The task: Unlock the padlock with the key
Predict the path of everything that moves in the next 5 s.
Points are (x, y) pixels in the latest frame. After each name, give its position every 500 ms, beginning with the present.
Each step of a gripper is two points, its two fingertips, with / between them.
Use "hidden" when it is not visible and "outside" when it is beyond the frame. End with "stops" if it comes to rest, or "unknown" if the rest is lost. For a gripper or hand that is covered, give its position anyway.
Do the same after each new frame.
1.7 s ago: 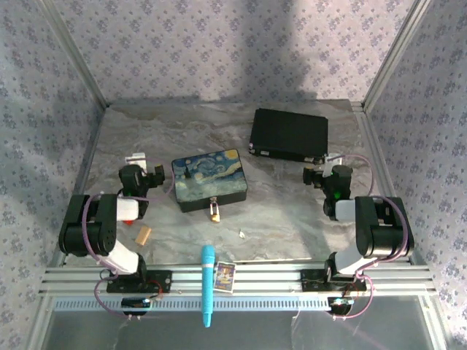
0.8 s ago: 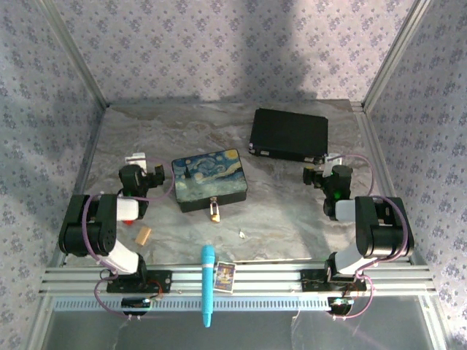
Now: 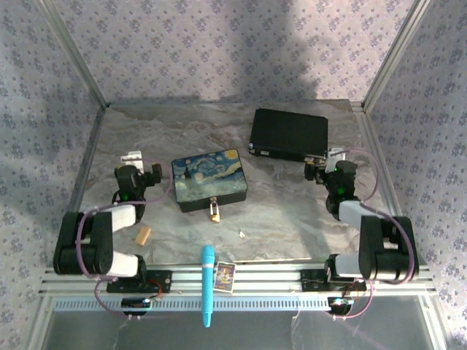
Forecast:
small silver key: (242, 234) (242, 234) (242, 234) hidden hidden hidden hidden (238, 211) (240, 208) (242, 206) (242, 205)
robot's left gripper: (128, 167)/(153, 163) (130, 162)/(149, 149) (182, 181)/(203, 173) (200, 203)/(222, 197) (200, 205)/(221, 198) (198, 206)/(219, 199) (208, 207)/(222, 198) (230, 201)/(240, 192) (237, 199)/(241, 195) stops
robot's right gripper: (311, 163)/(336, 163) (309, 156)/(332, 162) (262, 195)/(281, 193) (244, 229)/(254, 227) (241, 234)/(247, 233) (240, 237)/(241, 237) (246, 225)/(247, 225) (241, 215)/(241, 215) (240, 214)/(241, 214) (244, 208)/(244, 208) (243, 208)/(243, 208)

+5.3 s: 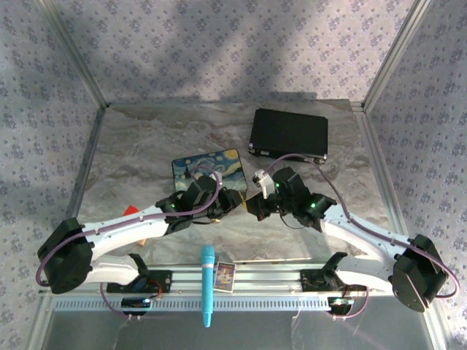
small silver key: (244, 202) (245, 202) (246, 203) (247, 203) (247, 203) (247, 206) (246, 202) (241, 181) (242, 174) (243, 178) (242, 185)
robot's left gripper: (240, 202)/(242, 199) (240, 200)/(243, 197) (242, 201)/(244, 199) (245, 198)/(245, 198) (245, 198)/(246, 197) (246, 202)/(250, 198) (248, 200)/(248, 200) (234, 173)/(235, 173) (242, 167)/(242, 167) (243, 165)/(243, 165) (213, 180)/(228, 172)
robot's right gripper: (244, 204)/(245, 204) (244, 206)/(244, 206) (245, 208)/(245, 207) (249, 207)/(249, 207) (251, 205)/(251, 205) (249, 209)/(249, 209) (248, 208)/(249, 207) (242, 181)/(249, 180) (239, 179)/(241, 178) (239, 179)/(239, 179) (241, 183)/(241, 183)

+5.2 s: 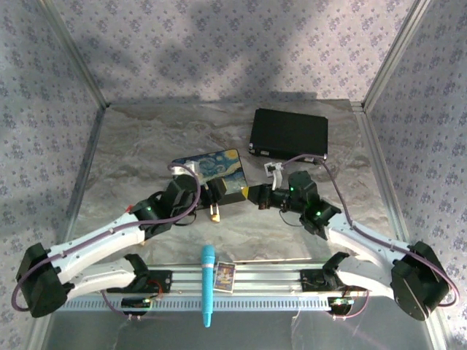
Starry Night tin box: (209, 180) (209, 180) (209, 180) (209, 180) (209, 180) (207, 180) (205, 179) (203, 176) (203, 175) stops
brass padlock: (215, 213) (215, 213) hidden hidden hidden hidden hidden (218, 208) (218, 207) stops
small silver key: (242, 188) (240, 196) (239, 199) (239, 201) (241, 207) (237, 217) (232, 218) (230, 218) (229, 215) (227, 212) (226, 210)
robot's left gripper: (206, 189)/(222, 184) (201, 212)/(214, 210) (208, 210)/(220, 209) (213, 213)/(219, 213) (214, 213)/(219, 212) (218, 211)/(219, 210) (220, 209)/(221, 208) (220, 206)/(221, 205) stops
robot's right gripper: (244, 190)/(244, 190) (242, 201)/(242, 201) (242, 202)/(242, 202) (242, 203)/(242, 203) (244, 210)/(244, 210) (241, 220)/(241, 220) (234, 223)/(234, 223) (232, 217)/(232, 217) (231, 218)/(231, 218) (229, 216)/(229, 216) (228, 213)/(228, 213)

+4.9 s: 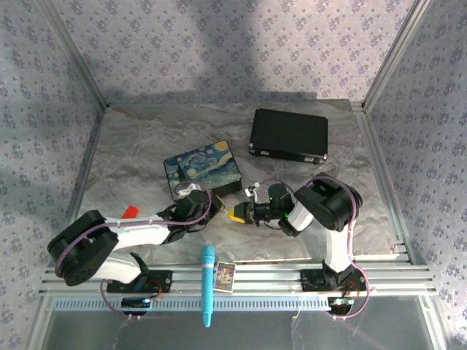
robot's left gripper: (220, 203)/(221, 202) (219, 200)/(220, 199) (220, 196)/(221, 195) (222, 194)/(223, 193) (223, 194)/(224, 193) (222, 198)/(223, 197) (226, 200)/(227, 199) (224, 205)/(225, 204) stops
robot's right gripper: (228, 214)/(228, 214) (226, 211)/(227, 211) (228, 207)/(228, 207) (230, 203)/(230, 203) (227, 201)/(227, 201) (227, 204)/(228, 206) (232, 205)/(232, 205) (239, 205)/(243, 206) (233, 216)/(241, 211) (230, 220)/(236, 215) (229, 216)/(231, 215)

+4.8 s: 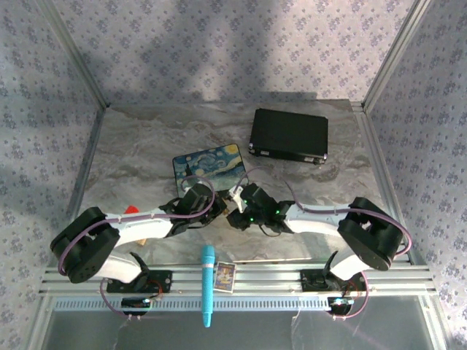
brass padlock: (222, 207) (222, 207) (222, 207) (222, 207) (223, 207) (223, 207) (221, 208) (219, 209) (215, 208) (212, 208) (210, 211)
small silver key: (228, 215) (228, 215) (228, 215) (228, 215) (228, 215) (228, 215) (227, 216) (226, 218) (220, 218) (216, 217) (216, 221)
robot's left gripper: (224, 206)/(225, 205) (224, 206)/(225, 205) (224, 206)/(225, 206) (226, 205)/(227, 204) (224, 206)/(226, 205) (223, 206)/(224, 205) (224, 207)/(225, 206) (222, 209)/(223, 209) (216, 209)/(217, 208) (212, 208)/(213, 207) (208, 212)/(213, 211)
robot's right gripper: (229, 217)/(233, 214) (230, 216)/(230, 215) (228, 215)/(229, 214) (230, 214)/(230, 214) (227, 216)/(227, 216) (226, 215)/(226, 215) (228, 215)/(232, 215) (232, 210)/(239, 210) (232, 183)/(251, 182) stops

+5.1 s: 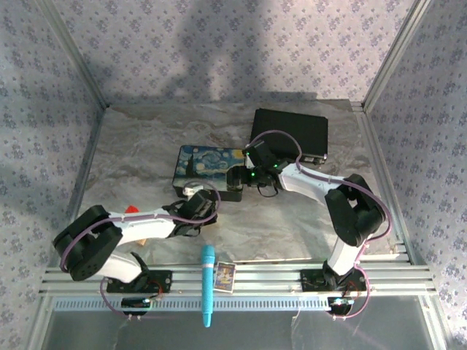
Starry Night tin box: (209, 173) (207, 174) (207, 174) (207, 174) (207, 174) (207, 174) (207, 174) (207, 174) (207, 174) (210, 174) (220, 174)
robot's left gripper: (207, 214)/(212, 213) (206, 214)/(210, 213) (201, 215)/(206, 215) (205, 217)/(213, 218) (197, 206)/(225, 207) (161, 196)/(187, 188) (157, 210)/(181, 200) (159, 215)/(182, 205) (160, 215)/(183, 205) (159, 213)/(184, 206) (183, 190)/(205, 204)
robot's right gripper: (230, 180)/(248, 180) (229, 179)/(247, 180) (229, 179)/(246, 181) (230, 179)/(246, 181) (232, 178)/(254, 179) (229, 183)/(254, 179) (210, 213)/(227, 208) (204, 216)/(217, 212) (205, 217)/(216, 213) (213, 215)/(220, 213) (231, 215)/(237, 214)

